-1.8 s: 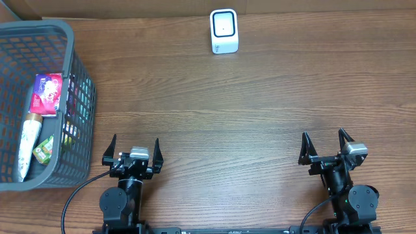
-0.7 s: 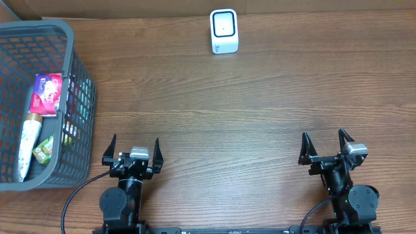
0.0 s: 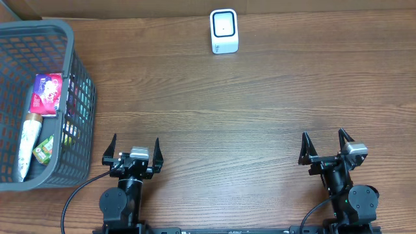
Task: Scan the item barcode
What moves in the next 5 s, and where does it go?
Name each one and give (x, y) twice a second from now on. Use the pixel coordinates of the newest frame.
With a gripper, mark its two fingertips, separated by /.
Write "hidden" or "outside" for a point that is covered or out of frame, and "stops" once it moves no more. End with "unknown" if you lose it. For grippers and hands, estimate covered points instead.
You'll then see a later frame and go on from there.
robot's left gripper: (117, 135)/(153, 139) (117, 129)/(155, 134) (108, 122)/(150, 127) (106, 78)/(150, 90) (114, 49)/(154, 62) (132, 68)/(167, 76) (114, 59)/(148, 55) outside/(9, 74) (13, 135)/(32, 106) (52, 159)/(58, 131) (58, 161)/(56, 132)
robot's right gripper: (305, 133)/(338, 130) (305, 133)/(338, 130) (314, 129)/(350, 125) (319, 119)/(356, 116) (308, 91)/(346, 93) (288, 84)/(320, 87) (286, 84)/(317, 87) (286, 85)/(317, 88) (286, 85)/(317, 88) (286, 85)/(317, 88) (286, 89)/(317, 93)

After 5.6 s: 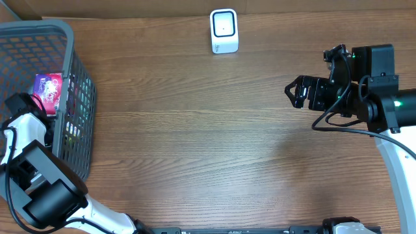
green snack pouch: (56, 141) (56, 141) (33, 86) (144, 72) (223, 102) (244, 116) stops
robot's left gripper: (59, 161)/(58, 136) (58, 144)/(58, 139) outside (151, 52)/(154, 51) (227, 94)/(229, 94) (234, 101)/(253, 100) (166, 34)/(188, 28) (44, 44)/(63, 28) (11, 127)/(23, 109) (22, 144)/(36, 130) (21, 148)/(40, 135)

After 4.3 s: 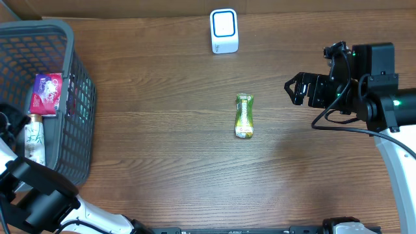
white tube with gold cap: (34, 148) (34, 148) (32, 138) (28, 118) (26, 85) (94, 58) (184, 75) (217, 93) (223, 105) stops
robot's left gripper: (14, 140)/(26, 124) (27, 151)/(43, 138) (25, 150)/(43, 139) (35, 144)/(35, 144) (14, 63)/(15, 63) (80, 42)/(80, 42) (195, 64)/(195, 64) (221, 94)/(221, 94) (215, 96)/(227, 95) (88, 40)/(103, 31) (18, 93)/(29, 77)

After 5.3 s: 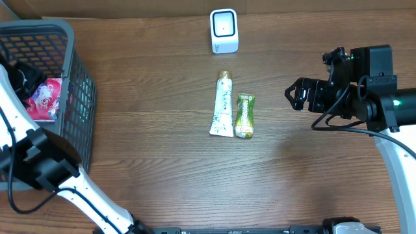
pink and purple packet: (45, 99) (44, 97) (44, 96) (44, 96) (44, 96) (44, 96) (44, 95) (44, 95) (37, 88) (37, 56) (144, 60)
robot's left gripper: (30, 104)/(44, 86) (37, 116)/(53, 95) (44, 115)/(59, 94) (18, 99)/(35, 79) (22, 105)/(40, 83) (17, 121)/(35, 91) (40, 126)/(55, 99) (48, 113)/(54, 104) (55, 111)/(55, 111) (1, 76)/(1, 76) (144, 74)/(144, 74)

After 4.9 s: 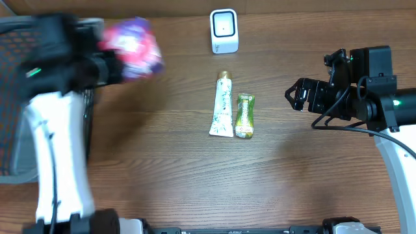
pink and purple packet: (131, 49) (193, 103) stops
teal packet: hidden (80, 98) (80, 98) (80, 98) (80, 98) (80, 98) (80, 98) (78, 100) (75, 104) stops
robot's left gripper: (119, 67)/(119, 67) (180, 103)/(180, 103) (168, 88)/(185, 90) (47, 56)/(72, 45) (11, 102)/(26, 87) (57, 101)/(68, 92) (79, 101)/(84, 97) (79, 101)/(79, 101) (35, 86)/(35, 86) (41, 105)/(60, 91) (62, 110)/(80, 101)

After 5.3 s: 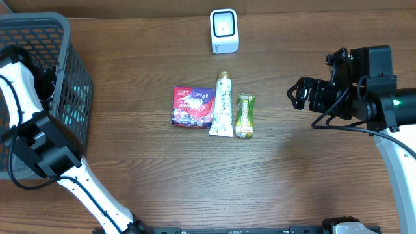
teal packet: (73, 105) (73, 104) (68, 97) (69, 87) (70, 87) (74, 88) (74, 87) (48, 65) (80, 71) (129, 85) (158, 93)
robot's left gripper: (68, 109)/(80, 103) (69, 109)/(69, 109) (55, 121)/(65, 114) (71, 107)/(80, 101) (46, 92)/(70, 77) (53, 93)/(80, 78) (76, 95)/(77, 95) (53, 83)/(55, 82) (34, 33)/(36, 32) (143, 68)/(145, 68) (155, 115)/(157, 115)

